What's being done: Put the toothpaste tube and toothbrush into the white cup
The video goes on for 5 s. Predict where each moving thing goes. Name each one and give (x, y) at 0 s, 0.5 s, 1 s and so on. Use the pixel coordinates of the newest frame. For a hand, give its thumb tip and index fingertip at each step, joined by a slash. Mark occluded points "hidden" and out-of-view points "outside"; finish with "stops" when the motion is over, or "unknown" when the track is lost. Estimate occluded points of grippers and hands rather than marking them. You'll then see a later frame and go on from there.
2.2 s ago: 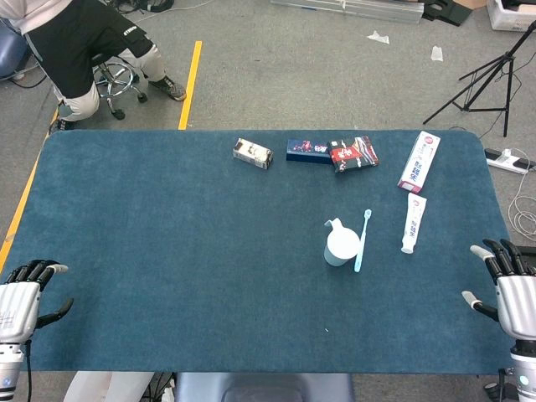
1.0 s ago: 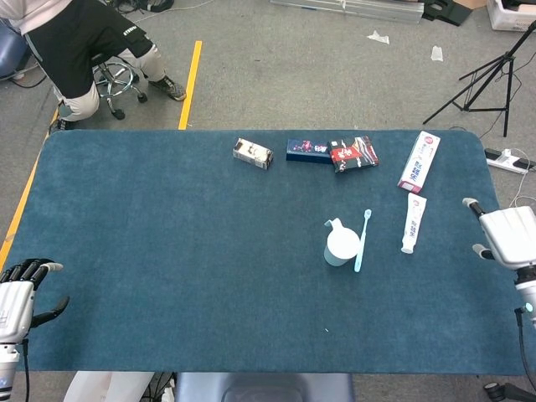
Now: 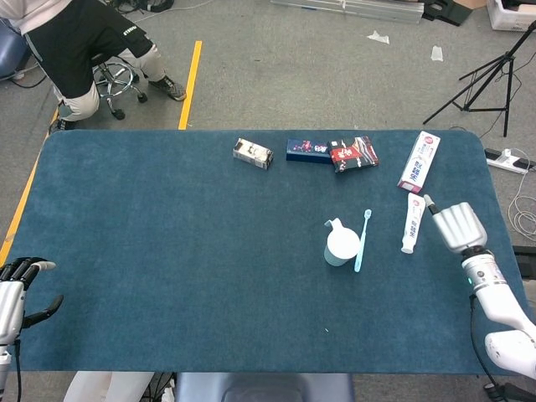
right robot hand: (447, 243)/(425, 196) (433, 245)/(411, 200) (422, 246)/(400, 201) (412, 246)/(390, 202) (399, 244)/(377, 202) (390, 240)/(372, 202) (407, 245)/(393, 209) (404, 244)/(395, 212) (399, 241)/(392, 216) (399, 239)/(394, 219) (399, 239)/(396, 221)

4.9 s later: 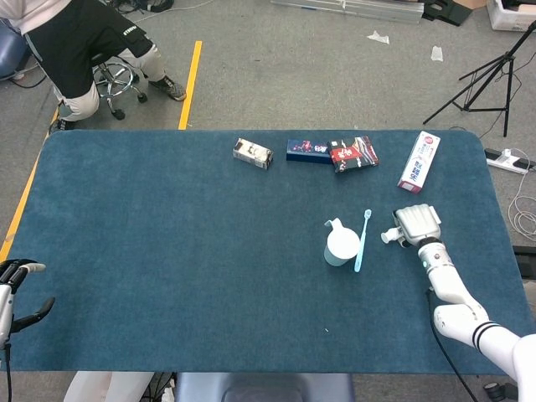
white toothpaste tube: (411, 224) (410, 224) (403, 221) (396, 216) (385, 211) (370, 219) (364, 231) (358, 236) (353, 239) (343, 240) (339, 241)
right robot hand: (399, 240)/(395, 221) (399, 235)/(397, 218) (399, 228)/(399, 213) (397, 222)/(398, 206) (389, 219)/(389, 201) (377, 228)/(375, 209) (368, 239)/(367, 220) (362, 242)/(360, 224) (357, 245)/(354, 226) (347, 246)/(343, 224) (340, 246)/(336, 225)

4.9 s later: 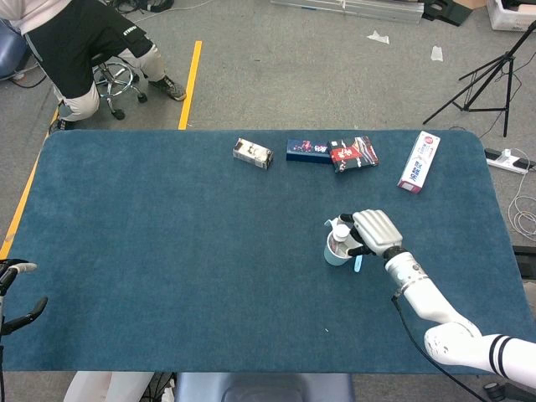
right robot hand: (340, 245)/(337, 225) (338, 248)/(333, 226) (338, 248)/(334, 224) (352, 245)/(345, 212) (395, 232)/(388, 209) (395, 232)/(385, 218) (381, 237)/(372, 228) (370, 241)/(361, 232) (366, 243)/(357, 231) (369, 242)/(361, 232) (379, 243)/(371, 234)

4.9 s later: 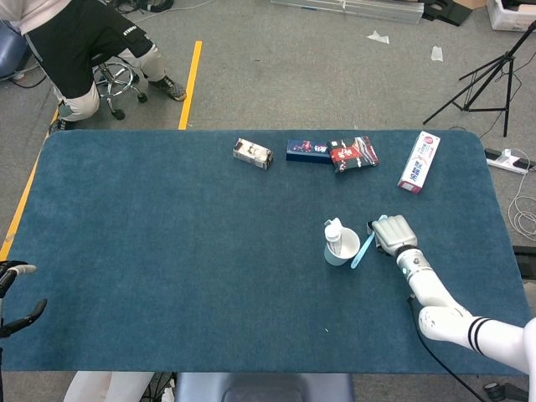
light blue toothbrush: (368, 243) (375, 245) (375, 245) (375, 245) (375, 245) (375, 245) (375, 245) (375, 245) (375, 245) (378, 248) (387, 245)
right robot hand: (377, 242)/(369, 233) (387, 247)/(379, 237) (382, 246)/(368, 227) (377, 258)/(365, 234) (373, 262)/(363, 240) (368, 261)/(362, 243) (365, 260)/(361, 245) (365, 259)/(361, 246) (365, 258)/(362, 247) (367, 258)/(363, 248) (375, 255)/(372, 243)

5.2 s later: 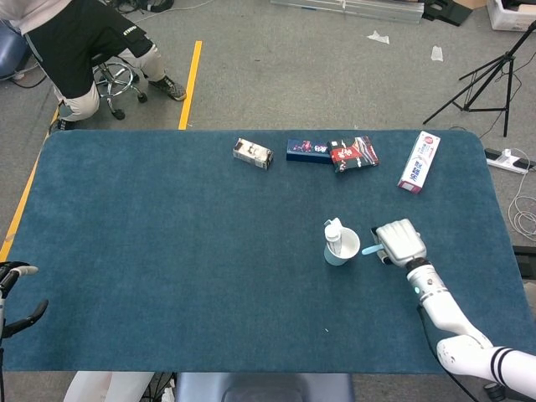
light blue toothbrush: (391, 244) (390, 234) (381, 229) (367, 233) (360, 240) (358, 244) (355, 244) (356, 244) (353, 247) (343, 254) (343, 254)
right robot hand: (379, 253)/(376, 241) (381, 242)/(379, 230) (374, 238)/(373, 225) (362, 241)/(360, 228) (360, 244)/(357, 233) (362, 247)/(359, 235) (359, 248)/(356, 236) (359, 247)/(356, 236) (360, 249)/(358, 237) (363, 257)/(362, 238) (384, 263)/(384, 244)

